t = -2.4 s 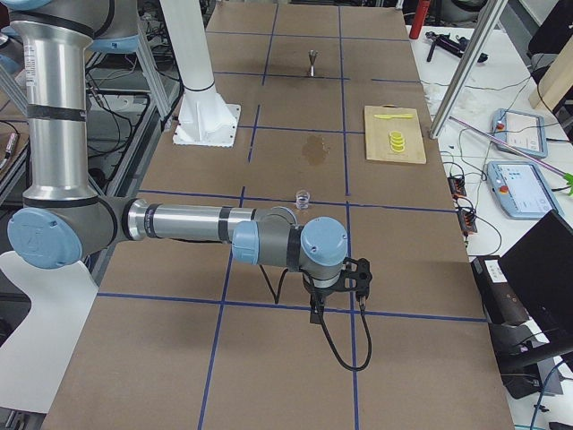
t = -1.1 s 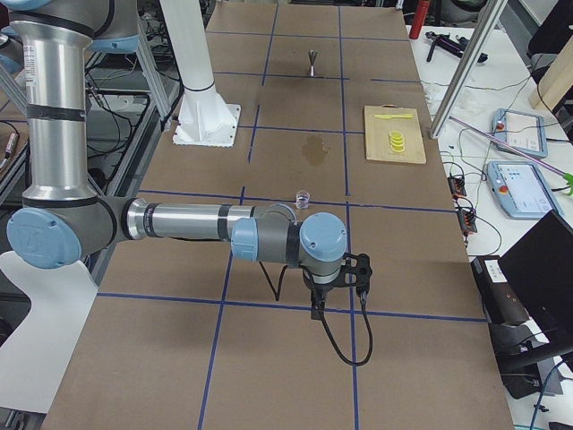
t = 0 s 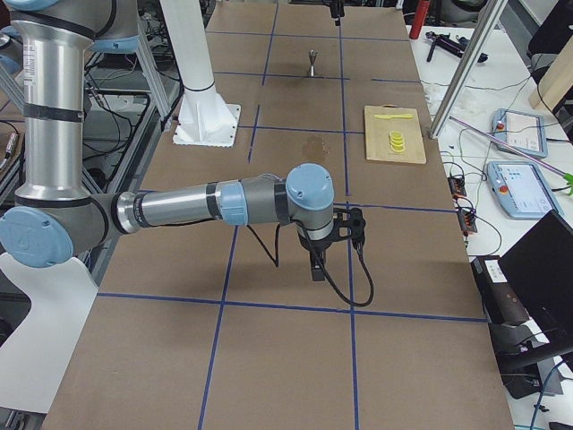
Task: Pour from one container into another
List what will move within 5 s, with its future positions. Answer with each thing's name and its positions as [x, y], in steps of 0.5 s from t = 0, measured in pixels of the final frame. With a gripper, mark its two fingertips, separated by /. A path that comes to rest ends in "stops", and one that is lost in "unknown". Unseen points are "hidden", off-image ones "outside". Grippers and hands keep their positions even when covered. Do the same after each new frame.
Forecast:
robot's left gripper: [341, 20]/[337, 28] [312, 26]/[310, 34] [289, 45]/[290, 55] [282, 47]/[286, 57] [290, 54]/[295, 62] [296, 62]/[302, 70] [304, 58]/[310, 67] [307, 60]/[313, 70] [310, 61]/[315, 69] [312, 61]/[316, 68] [314, 64]/[317, 69]
robot's right gripper: [319, 243]/[320, 275] [317, 217]/[316, 246] [315, 202]/[313, 228] [313, 198]/[313, 223] [313, 192]/[313, 218] [313, 190]/[313, 216] [312, 185]/[312, 211] [311, 178]/[309, 202] [308, 174]/[304, 197] [302, 170]/[297, 192] [300, 170]/[296, 192]

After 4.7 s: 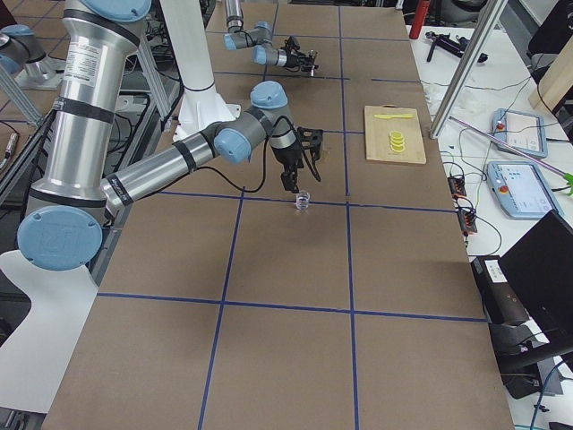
steel double-cone jigger: [312, 64] [315, 60] [317, 57] [319, 54] [322, 55] [324, 56] [326, 57] [328, 58] [329, 58] [328, 60] [325, 64]
robot's left gripper: [313, 62]/[316, 69] [314, 64]/[317, 68] [318, 62]/[319, 64] [322, 57]/[324, 59] [327, 61]/[328, 63] [329, 60]/[329, 62] [332, 62]/[332, 64] [334, 63]/[333, 66] [334, 64]/[333, 66] [334, 64]/[333, 66] [331, 66]/[329, 69]
robot's right gripper: [301, 169]/[296, 192] [300, 170]/[295, 192] [299, 166]/[295, 189] [299, 161]/[295, 183] [298, 152]/[296, 174] [300, 154]/[298, 174] [296, 152]/[294, 171] [291, 151]/[287, 171] [290, 167]/[287, 185] [293, 179]/[291, 196] [294, 182]/[292, 198]

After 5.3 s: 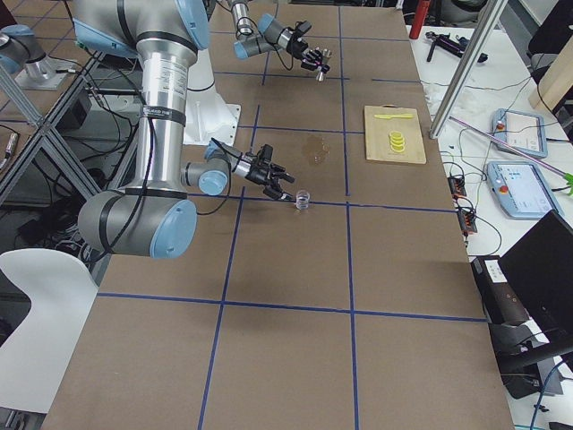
robot's right gripper: [294, 182]/[292, 198] [296, 182]/[294, 198] [297, 188]/[296, 204] [301, 188]/[299, 206] [304, 189]/[301, 206] [305, 192]/[302, 209] stops

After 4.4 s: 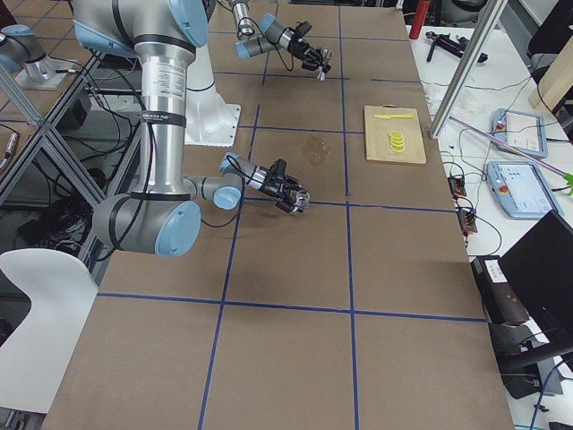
small clear glass cup: [303, 200] [303, 200] [303, 200] [304, 197] [305, 195] [306, 192] [310, 168] [315, 140] [317, 121] [318, 107] [319, 96]
steel double-cone jigger: [324, 65] [324, 65] [324, 65] [324, 65] [324, 65] [324, 65] [322, 69] [320, 73] [316, 78] [311, 85] [309, 90]
robot's left gripper: [329, 71]/[327, 74] [329, 71]/[327, 74] [329, 71]/[327, 74] [329, 71]/[327, 74] [329, 71]/[327, 74] [329, 71]/[327, 74] [328, 72]/[326, 75] [326, 79]/[323, 82] [320, 85]/[318, 87] [316, 93]/[313, 95] [313, 97]/[310, 99]
robot's right gripper: [306, 194]/[304, 211] [307, 195]/[304, 210] [307, 196]/[305, 210] [309, 196]/[307, 210] [310, 199]/[309, 208] [313, 193]/[312, 202] [317, 166]/[318, 175] [321, 134]/[324, 142] [324, 114]/[327, 122] [324, 105]/[328, 111] [322, 93]/[328, 97]

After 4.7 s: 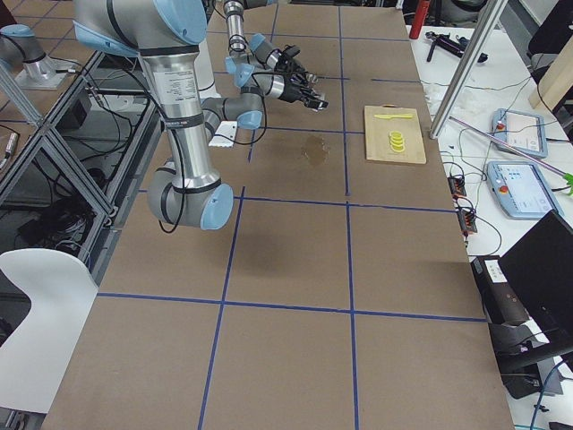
small clear glass cup: [319, 101] [318, 93] [318, 85] [318, 84] [318, 85] [319, 86] [319, 86] [320, 86] stops
steel double-cone jigger: [309, 88] [309, 92] [308, 96] [309, 98] [310, 99] [311, 100] [311, 101] stops
robot's left gripper: [314, 95]/[311, 98] [312, 98]/[310, 100] [313, 103]/[310, 105] [314, 105]/[311, 108] [315, 106]/[312, 108] [316, 107]/[313, 110] [316, 108]/[313, 110] [318, 109]/[315, 111] stops
robot's right gripper: [323, 100]/[327, 106] [322, 89]/[327, 92] [321, 84]/[327, 86] [321, 86]/[327, 88] [321, 88]/[327, 89] [322, 89]/[328, 90] [323, 90]/[329, 90] [323, 90]/[329, 90] [325, 90]/[332, 89] stops

